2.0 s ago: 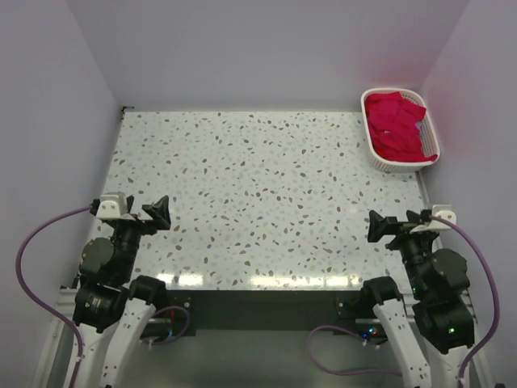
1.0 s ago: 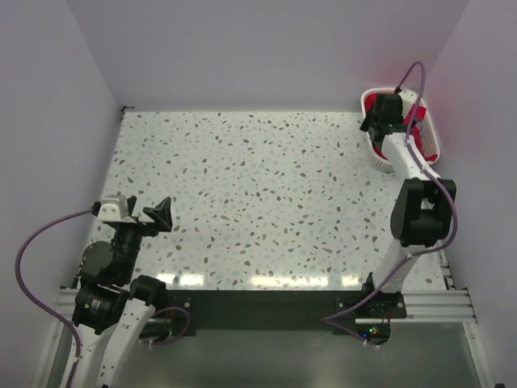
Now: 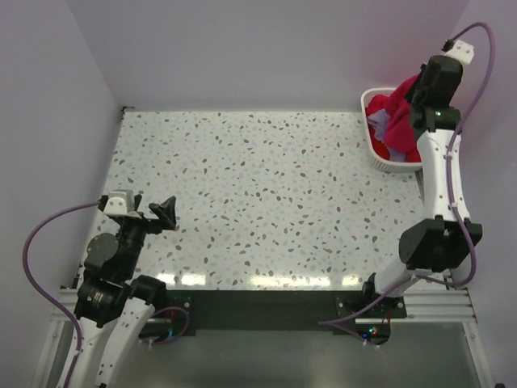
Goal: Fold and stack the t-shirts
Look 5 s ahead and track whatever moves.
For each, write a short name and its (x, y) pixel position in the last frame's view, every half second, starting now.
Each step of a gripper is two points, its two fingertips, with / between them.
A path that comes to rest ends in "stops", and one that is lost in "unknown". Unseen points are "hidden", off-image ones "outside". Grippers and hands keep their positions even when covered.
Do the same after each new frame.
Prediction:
crimson t-shirt: (402, 119) (346, 144) (272, 216) (271, 217) (270, 209) (268, 192) stops
robot's left gripper: (142, 194)/(174, 196) (141, 194)/(172, 196) (161, 192)/(190, 194) (208, 231)/(231, 229) (202, 221)/(213, 216) (196, 177)/(210, 170) (223, 208)/(245, 210) (239, 222)/(249, 225) (242, 223)/(250, 225) (241, 223)/(248, 224) (233, 217)/(233, 217)
robot's right gripper: (419, 89)/(420, 89) (324, 106)/(324, 106) (211, 202)/(228, 190) (297, 221)/(314, 216) (306, 229)/(315, 228) (303, 212)/(310, 213) (310, 212)/(333, 213) (315, 224)/(339, 225) (315, 229)/(338, 230) (315, 231)/(337, 231) (314, 233)/(336, 234)

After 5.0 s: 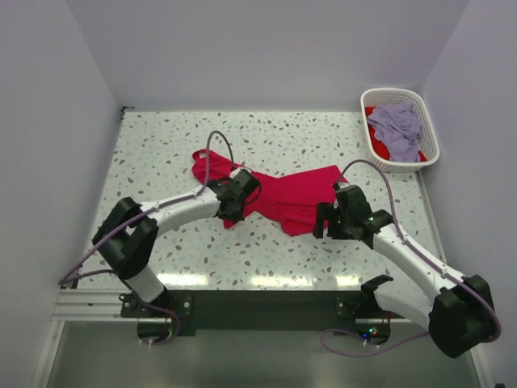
crimson t-shirt: (268, 192) (268, 191) (262, 189) (250, 188) (253, 196) (260, 200) (260, 200) (260, 200) (260, 200) (257, 192) (253, 177)
robot's left gripper: (233, 216)/(233, 216) (197, 184)/(197, 184) (185, 194)/(185, 194) (164, 167)/(164, 167) (165, 188)/(165, 188) (168, 192)/(168, 192) (168, 192)/(168, 192) (168, 192)/(168, 192) (167, 191)/(167, 191) (168, 192)/(168, 192) (168, 143)/(168, 143)
robot's right gripper: (314, 233)/(336, 234) (304, 235)/(325, 234) (306, 226)/(321, 228) (319, 183)/(325, 183) (322, 211)/(339, 210) (319, 228)/(337, 230) (319, 244)/(335, 248) (321, 242)/(336, 247) (323, 248)/(334, 252) (325, 249)/(325, 249) (330, 171)/(330, 171)

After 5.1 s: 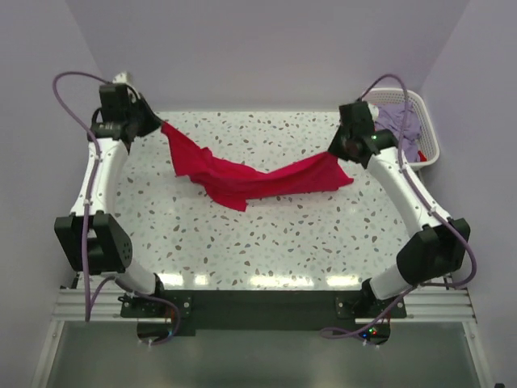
crimson t-shirt: (252, 175) (226, 125) (236, 182) (246, 222) (258, 205) (262, 201) (262, 201) (262, 208) (262, 213) stops
robot's left gripper: (162, 122)/(162, 122) (87, 46)/(87, 46) (15, 62)/(15, 62) (137, 104)/(137, 104) (182, 133)/(182, 133) (182, 129)/(182, 129) (175, 126)/(175, 126) (175, 158)/(175, 158) (170, 159)/(170, 159) (171, 169)/(171, 169) (175, 187)/(175, 187)
robot's right gripper: (334, 152)/(334, 152) (382, 83)/(382, 83) (434, 117)/(434, 117) (360, 144)/(360, 144) (346, 163)/(346, 163) (349, 143)/(349, 143) (356, 145)/(356, 145) (362, 161)/(362, 161) (365, 168)/(365, 168) (365, 182)/(365, 182) (363, 190)/(365, 191)

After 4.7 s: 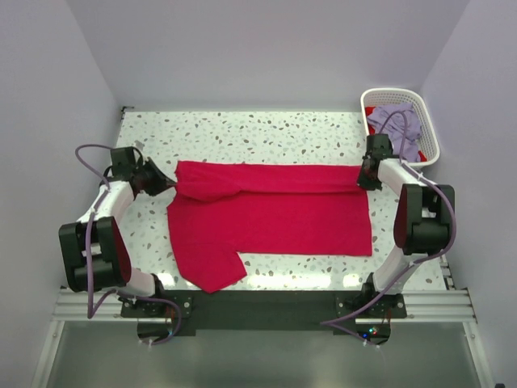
robot's left gripper: (174, 183)/(174, 183) (177, 189)/(177, 189) (178, 194)/(178, 194) (189, 170)/(189, 170) (193, 158)/(193, 158) (193, 161)/(193, 161) (194, 162)/(194, 162) (194, 162)/(194, 162) (192, 160)/(192, 160) (185, 176)/(185, 176) (186, 213)/(186, 213)
robot's right gripper: (365, 188)/(365, 188) (358, 191)/(374, 196) (310, 178)/(329, 178) (243, 206)/(252, 200) (212, 201)/(218, 196) (212, 199)/(219, 194) (214, 195)/(220, 191) (214, 193)/(219, 189) (218, 191)/(218, 190) (222, 195)/(222, 195) (232, 210)/(232, 210)

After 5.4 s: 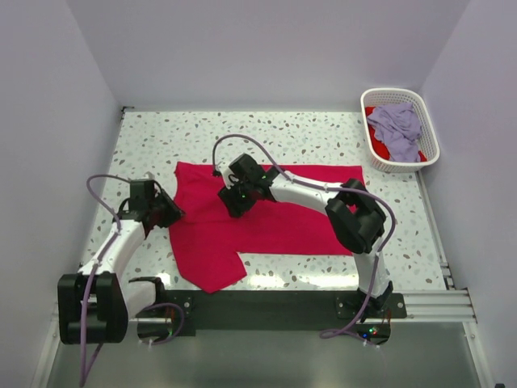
crimson t-shirt: (262, 215) (262, 215) (262, 215) (261, 215) (261, 214) (260, 214) (259, 213) (258, 212) (258, 212) (258, 212) (257, 201)
robot's left gripper: (181, 216)/(184, 213) (170, 183)/(181, 174) (180, 172)/(181, 171) (174, 172)/(174, 172) (170, 171)/(175, 166) (181, 170)/(182, 170) (173, 173)/(173, 173) (164, 171)/(174, 163) (177, 157)/(183, 154) (187, 171)/(191, 169) (184, 149)/(195, 143)
robot's right gripper: (231, 215)/(239, 206) (299, 168)/(315, 165) (327, 171)/(340, 174) (335, 171)/(348, 175) (333, 170)/(346, 174) (332, 170)/(345, 174) (332, 169)/(345, 173) (331, 160)/(344, 165) (329, 163)/(341, 165) (328, 168)/(337, 170) (322, 142)/(332, 144)

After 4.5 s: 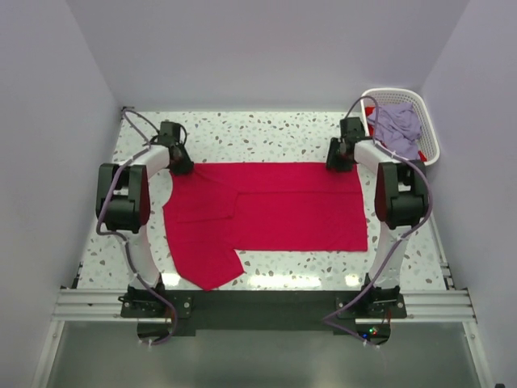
crimson t-shirt: (258, 212) (257, 201) (256, 190) (256, 187) (256, 187) (256, 187) (256, 187) (256, 187) (256, 190) (257, 193) (260, 186)
robot's left gripper: (186, 172)/(191, 170) (184, 149)/(195, 144) (158, 152)/(178, 140) (162, 219)/(172, 214) (168, 219)/(172, 216) (171, 218)/(171, 218) (171, 218)/(171, 218) (172, 218)/(172, 218) (170, 217)/(170, 217) (167, 219)/(167, 219) (167, 191)/(167, 191)
robot's right gripper: (328, 168)/(337, 170) (322, 143)/(332, 145) (327, 149)/(346, 153) (320, 198)/(340, 200) (324, 212)/(344, 214) (346, 214)/(361, 219) (352, 215)/(361, 219) (354, 219)/(361, 223) (357, 221)/(357, 221) (363, 225)/(363, 225) (364, 201)/(364, 201)

